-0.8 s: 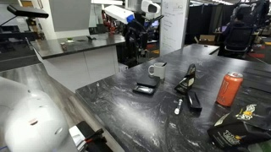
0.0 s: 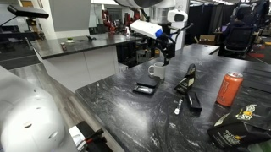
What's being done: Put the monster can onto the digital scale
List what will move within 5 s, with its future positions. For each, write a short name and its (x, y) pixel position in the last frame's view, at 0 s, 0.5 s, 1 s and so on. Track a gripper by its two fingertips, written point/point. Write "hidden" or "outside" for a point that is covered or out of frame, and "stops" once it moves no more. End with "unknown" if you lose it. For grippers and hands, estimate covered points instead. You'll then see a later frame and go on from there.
orange Monster can: (229, 89) (229, 89) (229, 89) (229, 89) (229, 89) (229, 89) (229, 89) (229, 89) (229, 89) (228, 88) (230, 84)
gripper: (166, 64)/(153, 57) (196, 73)/(182, 65) (205, 81)/(191, 72) (206, 79)/(193, 71) (213, 78)/(199, 70) (224, 80)/(210, 71) (230, 82)/(215, 73) (238, 85)/(222, 77) (234, 86)/(223, 80) (234, 86)/(223, 80) (237, 80)/(225, 75)

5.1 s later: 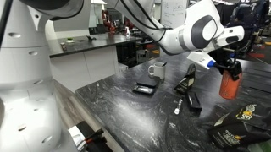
orange Monster can: (231, 82) (216, 77) (196, 79) (178, 81) (164, 79) (159, 73) (154, 68) (152, 68) (152, 70) stops
gripper: (236, 79)/(224, 74) (223, 73)/(213, 67) (197, 74)/(189, 69) (183, 77)/(173, 73) (170, 75)/(159, 73) (166, 69)/(155, 69) (159, 62)/(148, 61) (158, 64)/(148, 63) (159, 65)/(148, 64) (161, 63)/(146, 63) (165, 68)/(150, 67)

